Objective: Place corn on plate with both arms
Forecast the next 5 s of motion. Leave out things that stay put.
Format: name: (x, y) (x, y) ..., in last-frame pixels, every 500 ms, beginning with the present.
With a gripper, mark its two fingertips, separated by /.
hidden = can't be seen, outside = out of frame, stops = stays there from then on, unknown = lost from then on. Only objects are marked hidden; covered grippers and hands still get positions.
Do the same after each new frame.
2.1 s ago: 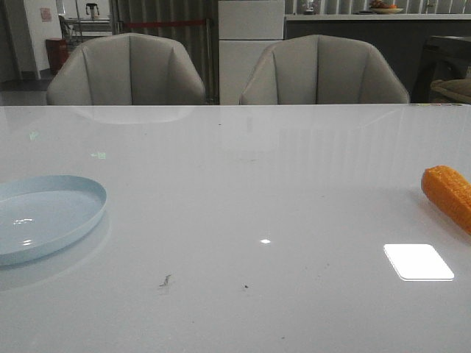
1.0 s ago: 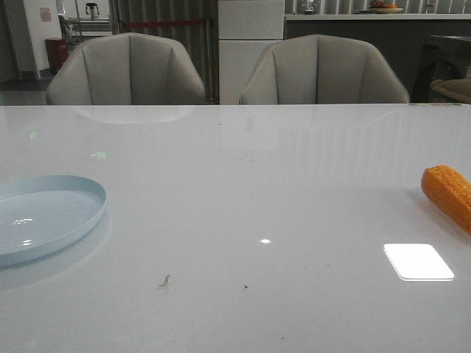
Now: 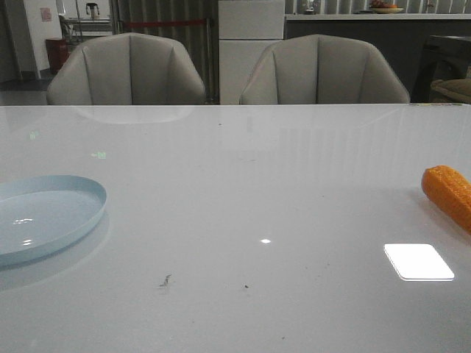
light blue plate: (24, 220) (24, 220) (24, 220) (24, 220) (27, 219) (47, 204) (140, 132) (241, 163) (231, 187) (222, 211) (220, 217)
robot's left gripper: outside outside outside outside outside outside (93, 136)/(100, 132) (182, 179)/(190, 177) (150, 197)/(173, 196) (156, 130)/(186, 128) outside

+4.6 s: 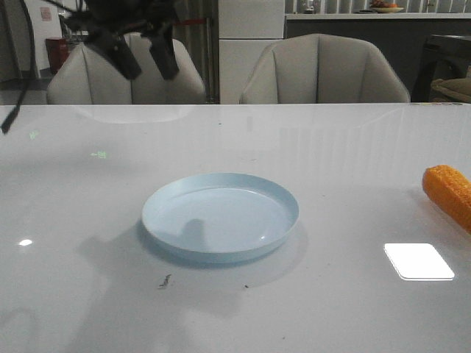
orange corn cob: (457, 199) (457, 199) (457, 199) (457, 199) (457, 199) (457, 199) (458, 199) (454, 184) (423, 168) (303, 156) (230, 173)
robot's left gripper: (143, 81)/(172, 82) outside outside outside outside outside stops
robot's right gripper: outside outside outside outside (464, 89)/outside (435, 168)/outside (431, 207)/outside (435, 214)/outside (398, 146)/(436, 148) (247, 87)/(281, 92) (200, 191)/(234, 190)

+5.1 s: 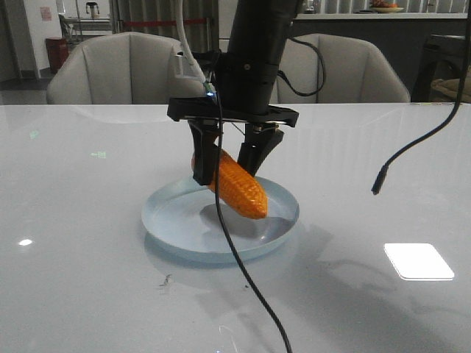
orange corn cob: (230, 183) (230, 191) (229, 199) (225, 200) stops
robot's right gripper: (200, 195)/(235, 194) (200, 197)/(235, 195) (199, 197)/(236, 194) (197, 193)/(236, 191) (265, 27)/(305, 35) outside outside outside outside outside outside

